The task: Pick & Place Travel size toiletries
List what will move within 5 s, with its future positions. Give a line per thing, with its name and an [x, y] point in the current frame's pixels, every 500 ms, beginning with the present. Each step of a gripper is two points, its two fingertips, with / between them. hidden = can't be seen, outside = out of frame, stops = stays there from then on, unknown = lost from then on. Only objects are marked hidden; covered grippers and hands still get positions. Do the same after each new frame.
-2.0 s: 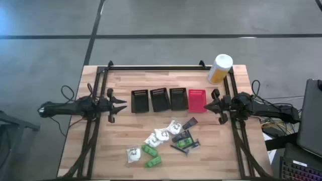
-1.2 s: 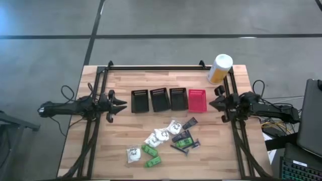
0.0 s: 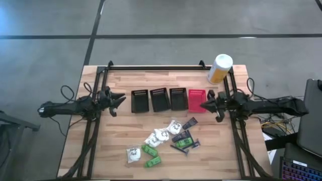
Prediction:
red plastic basket: [197, 101] [197, 101] [197, 101] [197, 101] [197, 101] [198, 99] [200, 96] stops
robot's right gripper: [198, 105]/[198, 105] [189, 115]/[189, 115] [182, 122]/[182, 122] [179, 129]/[179, 129] [183, 137]/[183, 137] [181, 136]/[180, 133] [182, 131]/[182, 128] [187, 131]/[186, 126] [187, 129]/[186, 122] [189, 130]/[187, 121] [188, 128]/[187, 124]

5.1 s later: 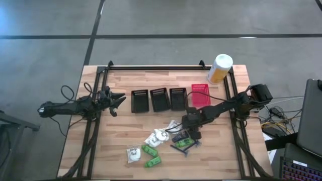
dark toiletry tube: [191, 123] [194, 117] [202, 97] stops
robot's right gripper: [188, 128]/[187, 124] [194, 115]/[195, 113] [205, 93]/[207, 92] [201, 91]/[203, 90] [200, 90]/[203, 89] [198, 94]/[202, 92] [196, 106]/[198, 103] [196, 120]/[198, 117] [193, 128]/[196, 123] [192, 131]/[195, 127] [190, 135]/[193, 130]

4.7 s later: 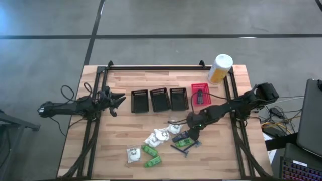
blue disposable razor: [193, 138] [193, 138] [193, 138] [193, 138] [193, 138] [193, 138] [193, 137] [192, 136] [192, 135] [191, 130] [191, 131]
blue disposable razor: [191, 145] [191, 145] [191, 145] [191, 145] [191, 146] [192, 147] [194, 145] [195, 143] [197, 142] [201, 138] [198, 139]
robot's right gripper: [191, 133]/[194, 128] [190, 136]/[193, 131] [188, 138]/[191, 133] [188, 137]/[191, 131] [190, 137]/[193, 132] [192, 142]/[196, 136] [195, 142]/[197, 136] [195, 137]/[196, 135] [194, 134]/[195, 133] [193, 132]/[193, 131] [192, 133]/[193, 129]

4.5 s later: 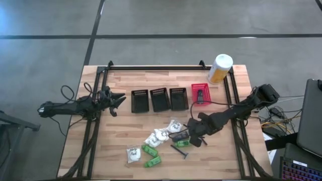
blue disposable razor: [191, 130] [191, 131] [190, 131] [189, 132] [189, 132] [189, 132] [189, 132] [189, 131] [189, 130] [188, 127] [184, 121]
blue disposable razor: [201, 138] [198, 139] [194, 139] [191, 140] [191, 140] [191, 140] [192, 139] [194, 138] stops
robot's right gripper: [193, 132]/[193, 131] [192, 133]/[193, 129] [191, 132]/[193, 125] [189, 131]/[192, 125] [188, 133]/[191, 127] [189, 133]/[192, 126] [191, 131]/[191, 129] [190, 133]/[190, 132] [189, 131]/[189, 130] [188, 128]/[188, 127] [176, 121]/[176, 120]

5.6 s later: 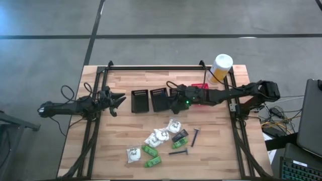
blue disposable razor: [175, 103] [166, 100] [163, 101] [161, 102] stops
robot's right gripper: [166, 99]/[166, 98] [159, 97]/[159, 96] [156, 96]/[156, 95] [157, 98]/[160, 96] [175, 110]/[178, 105] [203, 115]/[207, 111] [210, 115]/[212, 111] [211, 116]/[213, 111] [209, 116]/[210, 113] [210, 116]/[211, 114] [210, 116]/[210, 116]

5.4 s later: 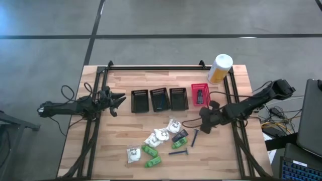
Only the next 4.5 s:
robot's right gripper: [201, 116]/[201, 116] [179, 105]/[179, 105] [166, 101]/[166, 100] [159, 100]/[159, 99] [175, 108]/[178, 103] [194, 125]/[196, 121] [196, 125]/[198, 122] [196, 127]/[197, 125] [196, 126]/[198, 123] [196, 138]/[200, 134]

